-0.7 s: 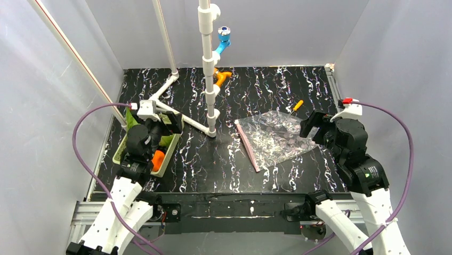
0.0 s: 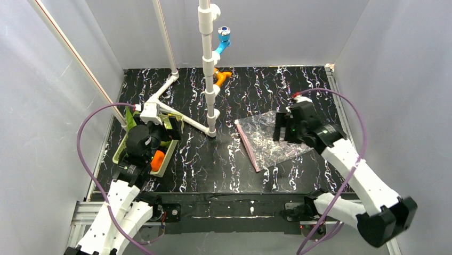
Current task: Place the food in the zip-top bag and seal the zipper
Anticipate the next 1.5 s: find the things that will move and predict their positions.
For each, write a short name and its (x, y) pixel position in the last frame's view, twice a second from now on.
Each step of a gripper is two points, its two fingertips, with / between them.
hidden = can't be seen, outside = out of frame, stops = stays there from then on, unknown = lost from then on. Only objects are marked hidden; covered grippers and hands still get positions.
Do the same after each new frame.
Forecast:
robot's right gripper: (274, 136)/(295, 137) (245, 152)/(263, 143) (248, 149)/(258, 143) (250, 146)/(256, 143)

